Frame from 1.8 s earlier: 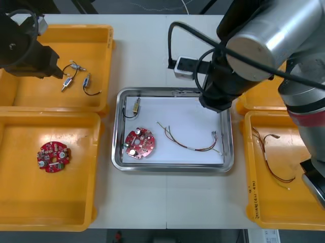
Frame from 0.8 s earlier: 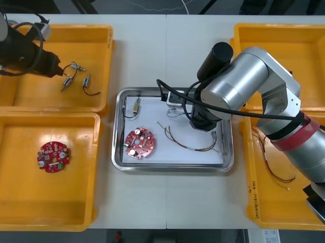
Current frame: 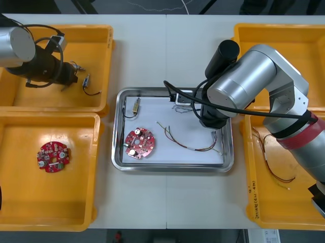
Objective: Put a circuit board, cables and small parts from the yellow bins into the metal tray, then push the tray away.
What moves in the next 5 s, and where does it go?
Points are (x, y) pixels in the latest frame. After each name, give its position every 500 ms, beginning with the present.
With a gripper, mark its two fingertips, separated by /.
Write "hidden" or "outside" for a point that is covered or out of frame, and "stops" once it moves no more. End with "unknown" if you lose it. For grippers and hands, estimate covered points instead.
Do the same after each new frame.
small silver part with black wire: (68, 80) (68, 80) (68, 80) (68, 81) (69, 81) (70, 83) (66, 84) (59, 81) (63, 78) hidden hidden
left gripper: (74, 75)/(75, 83) (73, 77)/(77, 84) (73, 77)/(77, 84) (72, 77)/(78, 84) (72, 77)/(79, 84) (69, 80)/(74, 83) (64, 82)/(70, 84) (60, 78)/(66, 82) (63, 75)/(68, 78) (99, 83)/(104, 86) (132, 94)/(138, 96)
right gripper: (200, 117)/(202, 108) (212, 116)/(214, 107) (227, 90)/(230, 84) (266, 104)/(266, 97) (304, 117)/(303, 110) (318, 135)/(317, 128) (322, 139)/(321, 131) stops

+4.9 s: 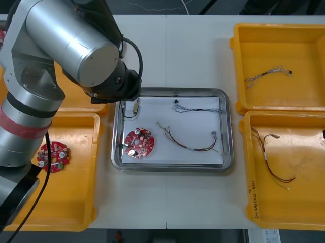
left gripper: (129, 93)/(135, 95) (144, 100)/(149, 101) (147, 104)/(152, 104) (146, 107)/(153, 105) (146, 108)/(154, 105) (142, 99)/(150, 97) (121, 87)/(126, 90) (78, 92)/(79, 99) (39, 113)/(39, 119) (25, 121)/(24, 128) (22, 124)/(21, 131)
right gripper: (324, 138)/(323, 131) (324, 138)/(323, 131) (324, 138)/(323, 131) (324, 138)/(323, 131) (323, 138)/(322, 130) (307, 139)/(304, 132) (266, 149)/(263, 143) (223, 162)/(220, 156) (188, 172)/(188, 166) (174, 177)/(174, 171) (170, 177)/(170, 172)

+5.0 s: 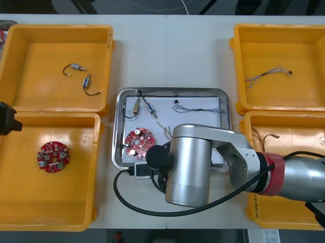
black and white twisted cable: (197, 108) (195, 106) (193, 103) (192, 95) (191, 79) (191, 65) (193, 56) (194, 47) (194, 38) stops
small silver part with black wire: (149, 107) (147, 105) (146, 103) (145, 95) (145, 79) (146, 64) (149, 54) (150, 43) (151, 33) stops
metal tray: (172, 130) (172, 127) (171, 124) (170, 115) (170, 98) (170, 82) (171, 72) (171, 61) (170, 50) stops
round red circuit board: (139, 143) (139, 141) (139, 139) (138, 131) (138, 113) (138, 97) (140, 86) (141, 73) (142, 61) stops
multicoloured cable: (189, 142) (188, 139) (188, 136) (187, 127) (185, 109) (184, 93) (186, 83) (186, 72) (186, 62) stops
small gold part with black wire: (134, 108) (133, 107) (132, 105) (131, 98) (131, 82) (131, 67) (134, 57) (137, 45) (139, 34) stops
right gripper: (170, 177)/(170, 172) (169, 174)/(169, 169) (169, 171)/(169, 166) (167, 161)/(167, 156) (164, 141)/(164, 137) (162, 123)/(162, 119) (163, 111)/(163, 107) (164, 99)/(164, 94) (166, 86)/(166, 82) (167, 84)/(167, 80) (158, 86)/(159, 82)

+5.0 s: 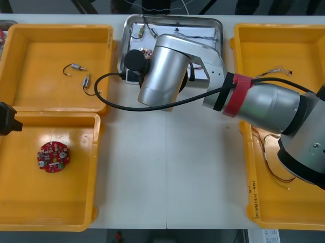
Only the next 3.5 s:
right gripper: (158, 86)/(159, 82) (167, 110)/(169, 104) (207, 108)/(208, 101) (275, 122)/(273, 115) (311, 139)/(309, 132) stops

